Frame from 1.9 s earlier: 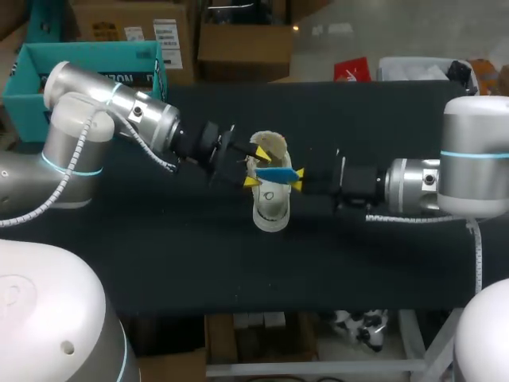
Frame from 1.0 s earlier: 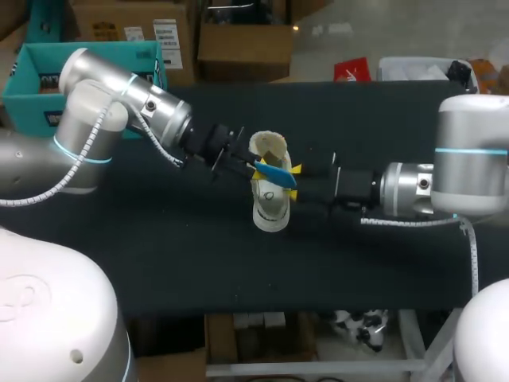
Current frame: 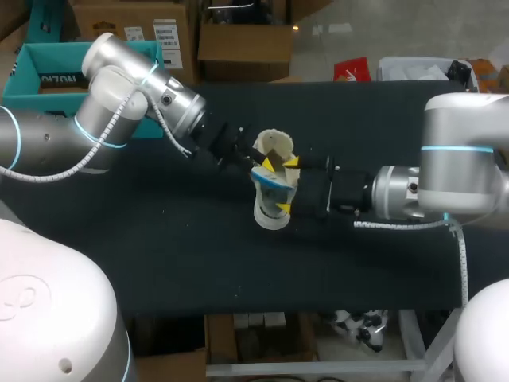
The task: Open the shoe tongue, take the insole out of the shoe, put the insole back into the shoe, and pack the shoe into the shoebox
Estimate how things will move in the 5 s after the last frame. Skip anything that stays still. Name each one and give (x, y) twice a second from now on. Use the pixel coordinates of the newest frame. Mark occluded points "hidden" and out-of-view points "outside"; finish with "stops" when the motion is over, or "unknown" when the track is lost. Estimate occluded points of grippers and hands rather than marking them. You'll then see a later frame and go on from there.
robot's left gripper: (269, 170) (269, 169) (265, 172) (266, 174) (263, 177) (261, 179) (262, 177) (262, 178) (263, 176) (266, 177) (269, 182)

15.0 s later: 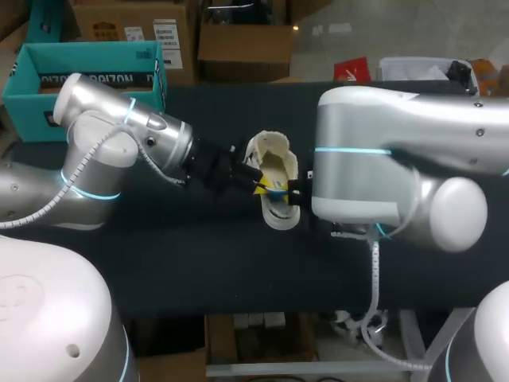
robot's left gripper: (267, 185) (266, 186) (266, 184) (270, 184) (271, 186) (272, 187) (271, 188) (253, 177) (230, 175) (225, 169) (220, 157)
robot's right gripper: (288, 194) (287, 193) (286, 191) (292, 188) (290, 192) (293, 192) (290, 195) (291, 207) (295, 199) (279, 200) (283, 202)

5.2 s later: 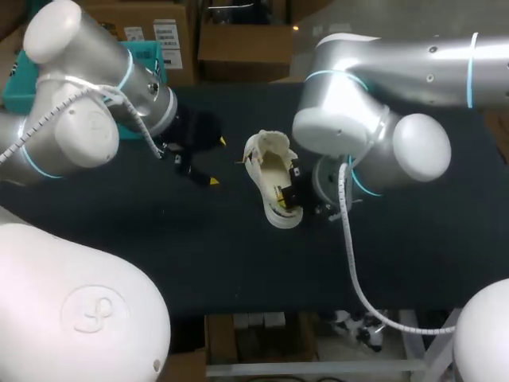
robot's left gripper: (216, 159) (207, 155) (207, 159) (209, 167) (212, 170) stops
robot's right gripper: (285, 203) (289, 200) (290, 194) (325, 175) (356, 158) (356, 154) (359, 152) (358, 154) (352, 150) (355, 152) (356, 152)

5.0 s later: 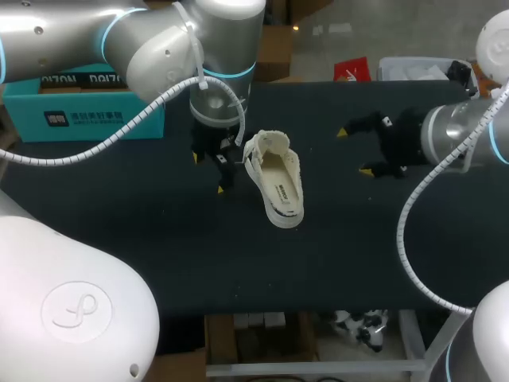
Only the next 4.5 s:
robot's left gripper: (212, 170) (223, 167) (233, 162) (235, 161) (236, 161) (252, 163) (256, 167) stops
robot's right gripper: (356, 152) (360, 155) (357, 156) (354, 154) (346, 156) (346, 155) (354, 149) (358, 144) stops

